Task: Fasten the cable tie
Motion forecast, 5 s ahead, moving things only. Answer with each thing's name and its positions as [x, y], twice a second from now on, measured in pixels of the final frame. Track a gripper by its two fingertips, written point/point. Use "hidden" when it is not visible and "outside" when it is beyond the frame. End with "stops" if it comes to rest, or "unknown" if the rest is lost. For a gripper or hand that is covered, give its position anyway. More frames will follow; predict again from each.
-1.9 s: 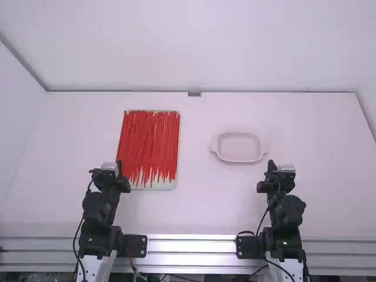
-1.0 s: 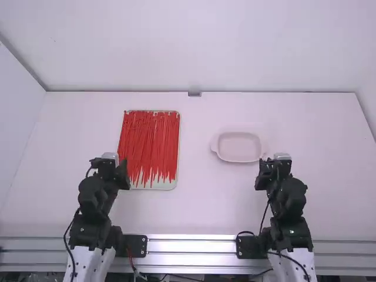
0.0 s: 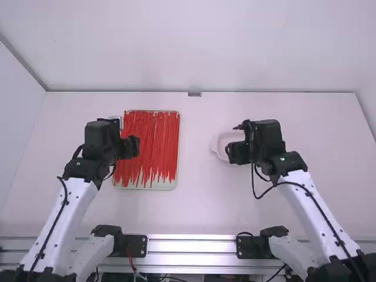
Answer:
robot's left gripper: [119, 142]/[139, 140] [118, 127]/[143, 124] [124, 121]/[147, 120] [130, 122]/[149, 120] [135, 122]/[145, 121] [132, 120]/[140, 120] [134, 122]/[140, 121] [135, 123]/[138, 122] [136, 123]/[137, 123] [136, 118]/[136, 118] [122, 83]/[123, 83]

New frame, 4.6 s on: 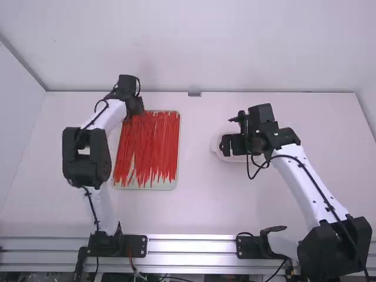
red cable tie: [133, 146] [136, 147] [139, 149] [155, 151] [172, 152] [186, 153] [191, 147] [199, 128] [196, 113] [194, 108] [193, 105]
robot's left gripper: [133, 109]/[134, 109] [120, 83]/[121, 83] [127, 106]/[128, 106] [141, 118]/[142, 118] [170, 117]/[170, 117] [173, 114]/[173, 114] [171, 115]/[176, 114] [152, 94]/[165, 98] [177, 76]/[182, 96] [187, 80]/[185, 104] [188, 78]/[188, 94]
robot's right gripper: [220, 146]/[244, 144] [220, 146]/[244, 144] [210, 146]/[233, 142] [185, 146]/[204, 136] [173, 146]/[186, 135] [179, 141]/[183, 138] [182, 139]/[182, 139] [191, 115]/[191, 115] [187, 105]/[187, 105] [185, 101]/[185, 101] [186, 97]/[186, 97]

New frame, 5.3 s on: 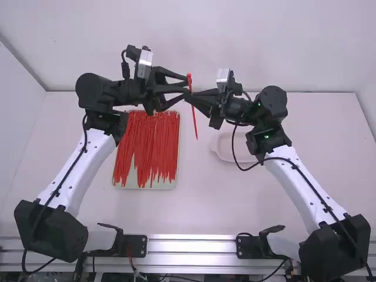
red cable tie: [193, 106] [190, 108] [184, 107] [179, 101] [181, 101] [184, 108] [187, 116] [190, 118] [193, 118] [194, 117] [194, 115]
robot's left gripper: [190, 81]/[190, 91] [190, 84]/[190, 86] [187, 81]/[187, 81] [174, 69]/[174, 69] [175, 59]/[175, 59] [184, 72]/[184, 72] [190, 80]/[190, 80] [193, 81]/[193, 81] [194, 82]/[194, 82] stops
robot's right gripper: [186, 97]/[186, 97] [182, 100]/[182, 100] [181, 111]/[187, 89] [188, 123]/[193, 94] [196, 124]/[201, 91] [200, 139]/[200, 106] [194, 147]/[192, 124] [194, 143]/[193, 133] [194, 142]/[193, 137] [194, 140]/[194, 140] [193, 140]/[193, 140]

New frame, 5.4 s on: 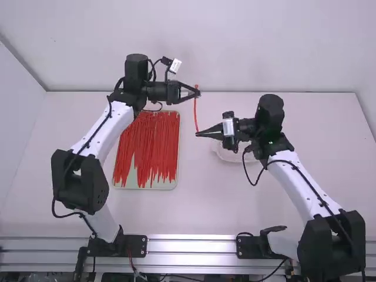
red cable tie: [196, 116] [196, 113] [200, 105] [198, 105] [199, 105] [200, 106] [200, 106] [199, 106] [200, 106] [200, 106] [203, 106]
robot's left gripper: [200, 93]/[200, 93] [201, 92]/[201, 92] [202, 91]/[202, 91] [202, 90]/[202, 90] [202, 90]/[202, 90] [207, 92]/[207, 92] [204, 90]/[204, 90] [204, 92]/[204, 92] [205, 92]/[205, 92] [206, 93]/[206, 93] [209, 96]/[209, 96]
robot's right gripper: [196, 134]/[196, 134] [190, 131]/[190, 131] [204, 105]/[204, 105] [194, 115]/[194, 115] [197, 110]/[197, 110] [196, 111]/[196, 111] [196, 111]/[196, 111] [197, 111]/[197, 111] [197, 111]/[197, 111] [199, 110]/[199, 110] [204, 103]/[204, 103]

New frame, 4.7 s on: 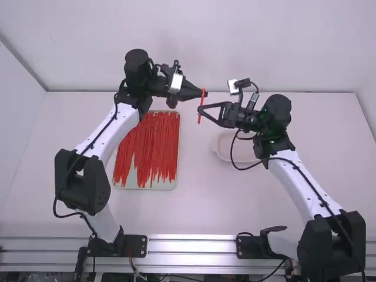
red cable tie: [201, 106] [205, 105] [209, 105] [212, 107] [214, 110] [215, 114] [215, 114] [215, 113] [215, 116] [214, 119] [214, 121]
robot's left gripper: [207, 94]/[207, 94] [210, 97]/[210, 97] [214, 99]/[214, 99] [217, 102]/[217, 102] [217, 100]/[217, 100] [218, 107]/[218, 107] [221, 110]/[221, 110] [221, 109]/[221, 109] [221, 110]/[221, 110] [218, 118]/[218, 118] [214, 134]/[214, 134]
robot's right gripper: [199, 109]/[199, 109] [204, 103]/[204, 103] [209, 101]/[209, 101] [212, 101]/[212, 101] [213, 99]/[214, 100] [222, 96]/[222, 97] [222, 94]/[222, 95] [219, 98]/[219, 98] stops

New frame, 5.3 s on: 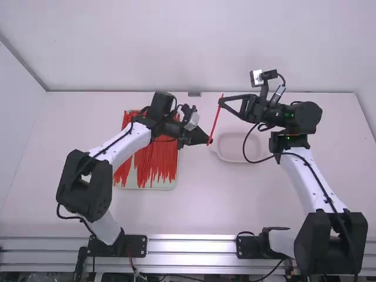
red cable tie: [214, 123] [216, 109] [218, 95] [219, 84] [220, 84] [223, 85] [237, 80] [245, 95] [252, 109] [245, 121] [241, 128]
robot's left gripper: [212, 141]/[212, 141] [215, 134]/[215, 134] [216, 118]/[216, 118] [215, 111]/[215, 111] [217, 113]/[217, 113] [218, 113]/[218, 113] [200, 88]/[204, 104] [184, 107]/[191, 113] [180, 117]/[189, 123] [173, 116]/[181, 120] [172, 116]/[181, 120]
robot's right gripper: [220, 101]/[220, 101] [230, 93]/[229, 92] [230, 96]/[228, 95] [216, 103]/[214, 101] [212, 104]/[211, 102] [211, 102]/[211, 102] [229, 96]/[229, 96] [242, 108]/[242, 108] [242, 121]/[242, 121] [235, 134]/[235, 134] [232, 137]/[239, 139]

